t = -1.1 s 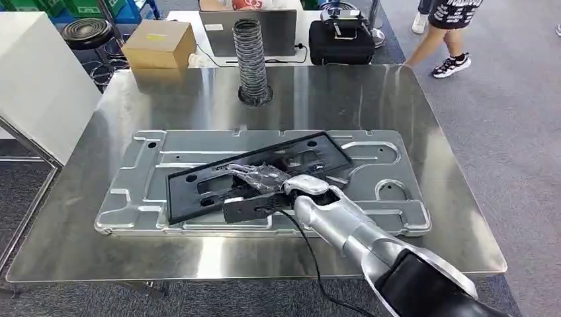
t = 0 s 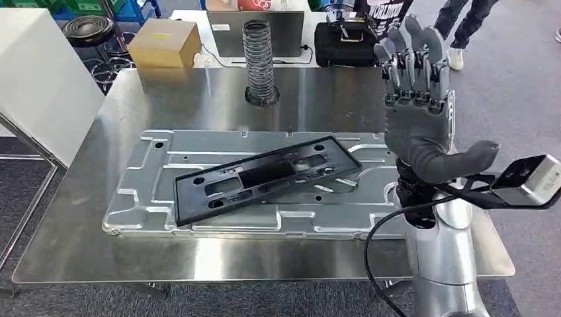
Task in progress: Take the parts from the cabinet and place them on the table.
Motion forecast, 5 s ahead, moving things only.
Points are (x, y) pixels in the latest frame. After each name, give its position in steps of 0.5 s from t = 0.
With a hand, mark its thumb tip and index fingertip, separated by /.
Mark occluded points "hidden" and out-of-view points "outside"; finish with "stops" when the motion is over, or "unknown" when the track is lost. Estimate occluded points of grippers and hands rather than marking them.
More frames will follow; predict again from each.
right robot hand: (494, 148)/(430, 29) (446, 225)/(445, 110) (423, 259)/(421, 144) (425, 257)/(440, 158) (443, 236)/(474, 164) (437, 236)/(472, 190) (426, 273)/(450, 244) outside outside outside outside

